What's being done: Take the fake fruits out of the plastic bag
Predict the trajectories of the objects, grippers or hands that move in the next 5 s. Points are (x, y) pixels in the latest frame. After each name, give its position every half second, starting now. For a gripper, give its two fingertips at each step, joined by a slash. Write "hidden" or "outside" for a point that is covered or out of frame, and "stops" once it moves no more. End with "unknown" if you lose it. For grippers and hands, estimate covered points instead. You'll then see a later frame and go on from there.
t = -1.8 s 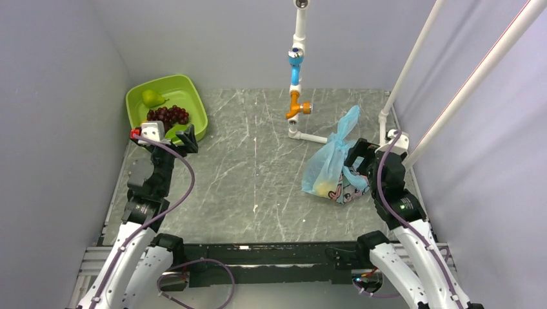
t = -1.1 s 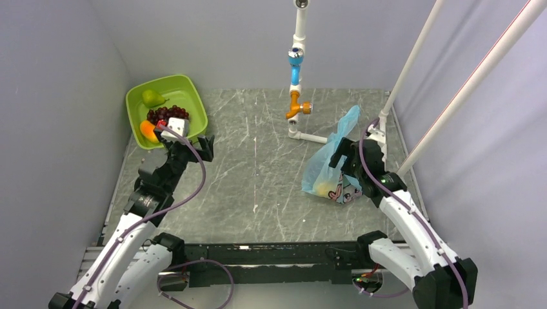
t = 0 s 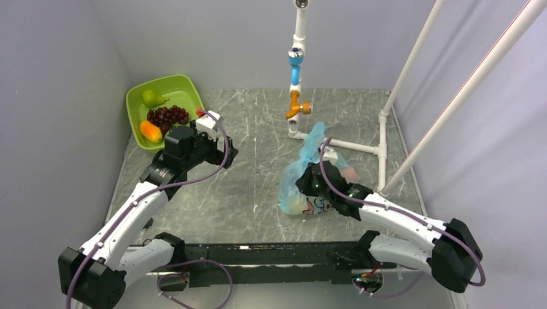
light blue printed plastic bag: (315, 180) (292, 191) (281, 195) (281, 195) (279, 195) (278, 194) (276, 193) (277, 183) (280, 181) stops
robot's left gripper: (216, 139)/(237, 151) (228, 145)/(246, 158) (252, 160)/(263, 176) (263, 178)/(271, 192) (267, 184)/(267, 184) (267, 184)/(267, 184) (266, 182)/(266, 182) (252, 163)/(252, 163) stops
robot's right gripper: (297, 182)/(300, 182) (261, 199)/(267, 198) (283, 172)/(303, 173) (287, 180)/(294, 178) (276, 191)/(287, 183) (281, 183)/(286, 180) (280, 182)/(283, 181) (301, 171)/(301, 171) (306, 172)/(312, 171) (278, 182)/(294, 171) (284, 172)/(292, 166)

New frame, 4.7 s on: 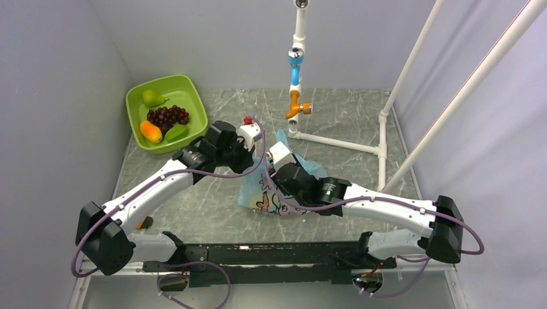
robot's left gripper: (253, 163)/(253, 163) (252, 163)/(252, 163) (253, 163)/(253, 163) (253, 163)/(253, 163) (250, 161)/(251, 162) (248, 153)/(260, 171) (259, 153)/(272, 173) (261, 158)/(268, 168) (258, 156)/(258, 156) stops
robot's right gripper: (281, 176)/(291, 169) (283, 172)/(292, 165) (283, 171)/(292, 165) (292, 166)/(292, 166) (306, 167)/(307, 167) (288, 183)/(288, 183) (286, 185)/(287, 184) (286, 184)/(286, 184) (307, 175)/(308, 175) (287, 181)/(301, 171) (273, 178)/(286, 169)

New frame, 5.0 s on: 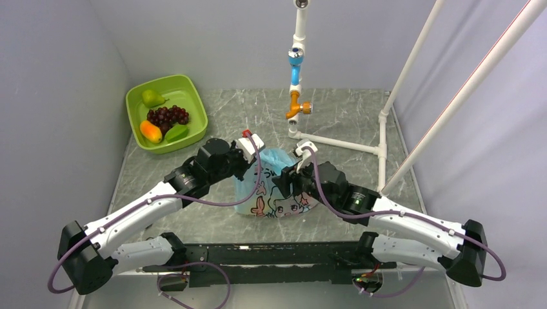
light blue printed plastic bag: (276, 185) (275, 185) (274, 185) (266, 181) (263, 179) (262, 181) (262, 183) (262, 184) (262, 184) (260, 184) (255, 188)
robot's left gripper: (256, 159)/(256, 159) (255, 159)/(255, 159) (254, 159)/(254, 159) (240, 150)/(240, 150) (235, 149)/(235, 149) (223, 165)/(242, 172) (253, 167)/(267, 168) (256, 176)/(268, 158) (259, 164)/(263, 154) (254, 157)/(254, 157) (250, 168)/(250, 168)
robot's right gripper: (273, 178)/(286, 169) (271, 176)/(278, 172) (264, 184)/(273, 177) (279, 188)/(279, 188) (297, 175)/(297, 175) (284, 178)/(284, 177) (287, 180)/(287, 179) (287, 180)/(287, 180) (286, 182)/(286, 182) (302, 181)/(302, 180) (294, 207)/(308, 202)

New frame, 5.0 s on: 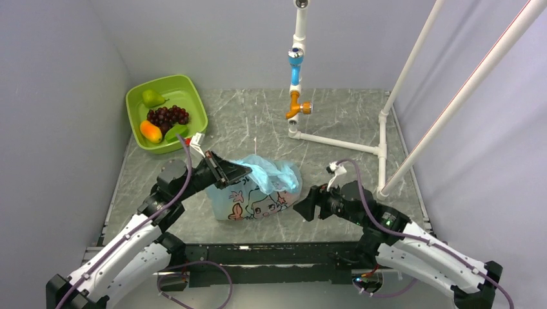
light blue printed plastic bag: (255, 189) (255, 189) (255, 189) (256, 190) (268, 185) (278, 181) (282, 179) (280, 183) (267, 164) (260, 165) (258, 169)
robot's left gripper: (250, 168)/(250, 168) (249, 171)/(249, 171) (252, 173)/(252, 173) (255, 178)/(255, 178) (251, 152)/(258, 155) (237, 145)/(253, 152) (234, 162)/(257, 175) (216, 165)/(216, 165) (207, 118)/(207, 118) (214, 191)/(214, 191) (214, 191)/(214, 191)
robot's right gripper: (294, 206)/(309, 199) (287, 173)/(309, 172) (282, 184)/(307, 183) (281, 205)/(287, 205) (304, 168)/(304, 168) (304, 158)/(305, 157) (303, 158)/(304, 158) (316, 161)/(316, 161) (308, 138)/(310, 138) (295, 187)/(311, 176) (262, 174)/(279, 153)

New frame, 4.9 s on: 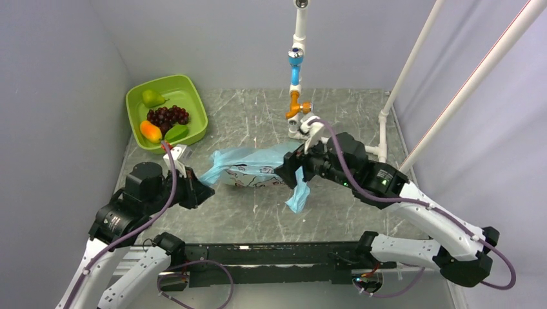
light blue printed plastic bag: (258, 169) (258, 170) (259, 171) (261, 172) (277, 176) (275, 182) (274, 184) (276, 183) (281, 162) (282, 170) (283, 178)
robot's left gripper: (214, 190)/(214, 190) (213, 192)/(213, 192) (210, 197)/(210, 197) (212, 193)/(212, 193) (235, 138)/(236, 139) (205, 168)/(225, 172) (230, 193)/(240, 187) (256, 187)/(265, 182) (237, 145)/(237, 145) (238, 173)/(238, 173) (228, 167)/(237, 173)
robot's right gripper: (274, 170)/(293, 153) (254, 166)/(262, 153) (258, 173)/(268, 158) (273, 159)/(274, 158) (292, 163)/(292, 162) (282, 167)/(282, 166) (278, 164)/(278, 164) (277, 164)/(278, 164) (320, 139)/(320, 139) (317, 142)/(319, 141) (296, 144)/(319, 136)

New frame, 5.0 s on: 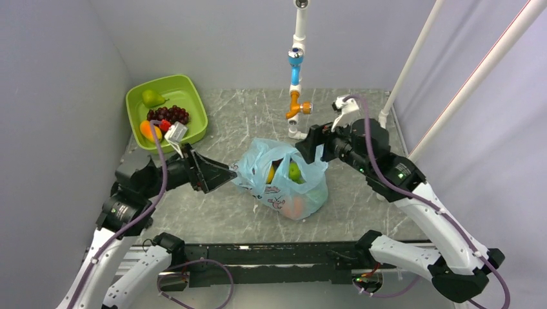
robot's left gripper: (228, 167)/(237, 173) (278, 183)/(283, 195) (278, 186)/(287, 192) (246, 154)/(263, 161) (244, 156)/(263, 168) (251, 178)/(266, 186) (252, 171)/(266, 178) (253, 171)/(266, 173) (253, 191)/(267, 195) (249, 186)/(264, 191) (261, 192)/(276, 197)
robot's right gripper: (296, 144)/(319, 136) (287, 169)/(293, 165) (292, 205)/(294, 203) (288, 229)/(296, 226) (280, 183)/(303, 173) (290, 175)/(310, 161) (269, 167)/(281, 154) (271, 211)/(278, 202) (270, 202)/(288, 187) (273, 180)/(294, 163) (283, 177)/(305, 164)

